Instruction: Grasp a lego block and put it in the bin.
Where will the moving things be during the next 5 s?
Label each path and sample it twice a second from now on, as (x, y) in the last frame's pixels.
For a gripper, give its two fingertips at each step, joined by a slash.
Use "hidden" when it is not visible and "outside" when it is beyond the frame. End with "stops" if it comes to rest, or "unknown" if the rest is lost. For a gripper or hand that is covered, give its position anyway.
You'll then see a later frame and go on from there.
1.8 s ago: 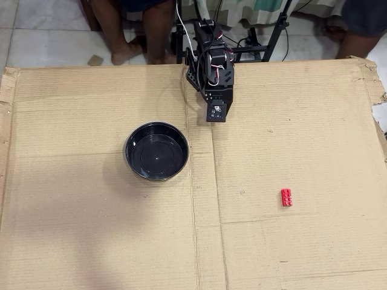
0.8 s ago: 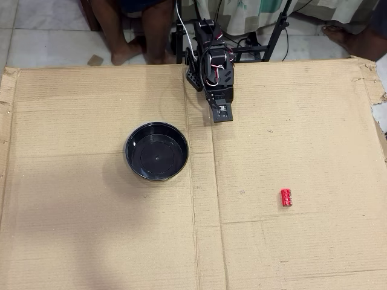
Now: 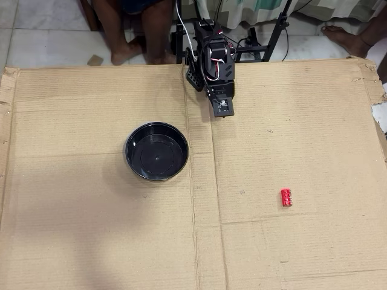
gripper: (221, 117)/(221, 117) (223, 113)/(208, 114) (232, 121)/(216, 123) (250, 134)/(234, 138) (267, 146)/(252, 151) (289, 174)/(275, 181) (290, 187)/(276, 194) (296, 191)/(283, 199) (295, 196)/(282, 204) (292, 199)/(286, 202) (292, 199)/(287, 202)

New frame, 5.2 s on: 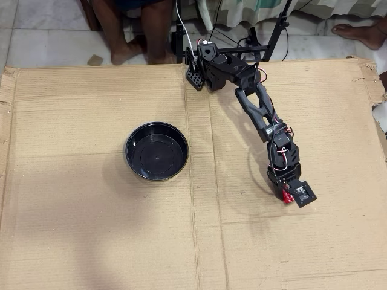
red lego block: (287, 195) (272, 188) (267, 178) (242, 165) (216, 153) (190, 141) (168, 134) (164, 143) (161, 152) stops
gripper: (290, 197)/(284, 200) (277, 191)/(271, 194) (271, 181)/(265, 183) (247, 168)/(240, 169) (222, 154)/(214, 154) (194, 141)/(187, 140) (167, 138)/(160, 135) (158, 135)/(152, 132) (158, 136)/(145, 128) (169, 140)/(153, 133) (199, 148)/(182, 145)

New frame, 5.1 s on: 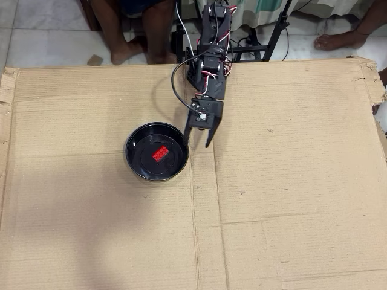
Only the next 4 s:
gripper: (206, 149)/(188, 147) (225, 139)/(207, 140) (228, 138)/(212, 140) (225, 135)/(209, 137) (221, 128)/(206, 129) (219, 122)/(219, 122) stops

